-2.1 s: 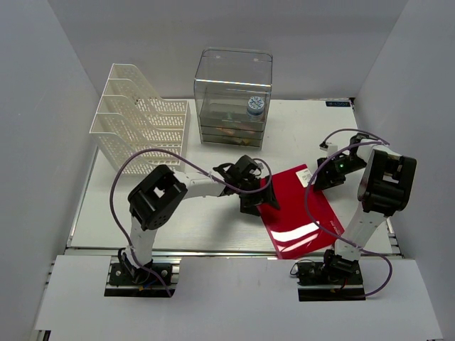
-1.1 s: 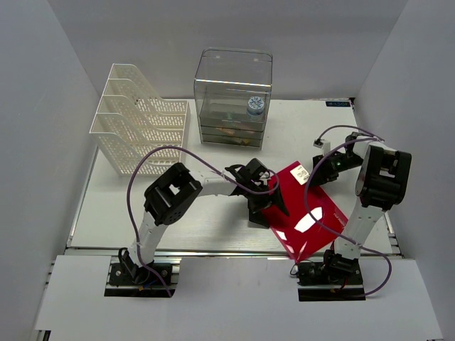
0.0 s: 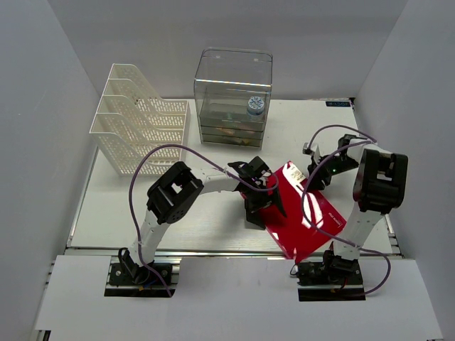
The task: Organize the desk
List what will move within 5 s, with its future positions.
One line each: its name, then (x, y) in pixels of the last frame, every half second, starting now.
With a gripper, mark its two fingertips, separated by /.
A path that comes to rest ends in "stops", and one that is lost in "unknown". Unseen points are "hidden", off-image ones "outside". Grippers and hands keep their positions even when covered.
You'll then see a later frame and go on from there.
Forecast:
red folder: (293, 210) (288, 212) (278, 219) (278, 218) (281, 213) (283, 210) (282, 211) (283, 211) (287, 210) stops
robot's left gripper: (265, 228)/(285, 218) (267, 227)/(287, 217) (274, 222)/(293, 214) (272, 210)/(292, 206) (241, 192)/(262, 193) (224, 211)/(239, 211) (220, 213)/(232, 213) (236, 210)/(246, 208) (248, 209)/(248, 209) (247, 208)/(249, 208) (253, 198)/(254, 199)
robot's right gripper: (304, 190)/(306, 184) (295, 192)/(296, 188) (286, 193)/(286, 191) (286, 192)/(287, 191) (295, 184)/(296, 184) stops

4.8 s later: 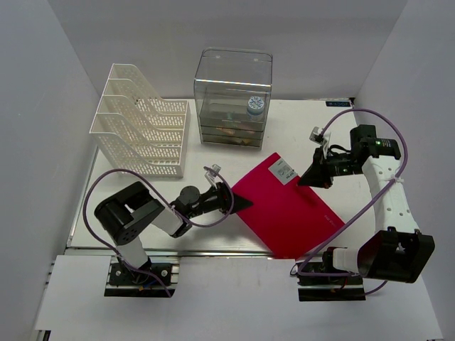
red folder: (287, 208) (285, 204) (282, 188) (281, 179) (281, 174) (273, 148) (249, 110) (192, 107) (163, 99) (141, 90) (143, 96)
robot's left gripper: (249, 201)/(253, 203) (254, 199)/(254, 199) (254, 194)/(254, 194) (257, 183)/(257, 183) (254, 166)/(254, 167) (199, 142)/(220, 155) (168, 181)/(187, 195) (149, 190)/(170, 203) (116, 196)/(139, 207) (109, 191)/(134, 193) (90, 200)/(109, 189)
robot's right gripper: (297, 182)/(297, 182) (297, 183)/(299, 178) (293, 184)/(297, 170) (288, 173)/(289, 164) (292, 178)/(292, 176) (288, 153)/(289, 151) (265, 118)/(266, 116) (217, 112)/(217, 109) (165, 97)/(165, 94) (163, 97)/(163, 94) (164, 103)/(164, 101)

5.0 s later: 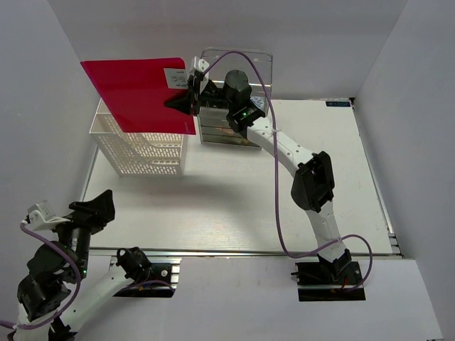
red folder: (143, 96) (143, 101) (142, 111) (139, 112) (135, 121) (139, 135) (138, 140) (137, 146) stops
robot's left gripper: (90, 200)/(109, 189) (93, 200)/(112, 187) (99, 199)/(118, 187) (104, 198)/(123, 188) (107, 198)/(126, 188) (108, 198)/(127, 189) (110, 198)/(129, 189) (112, 197)/(131, 189) (125, 191)/(146, 189) (197, 179)/(221, 194) (220, 163)/(238, 175)
robot's right gripper: (164, 103)/(164, 101) (161, 108)/(162, 106) (159, 116)/(159, 114) (156, 117)/(156, 115) (151, 123)/(152, 122) (152, 133)/(154, 121) (158, 127)/(162, 109) (198, 127)/(205, 104) (279, 180)/(289, 157) (288, 192)/(304, 178) (294, 179)/(315, 170)

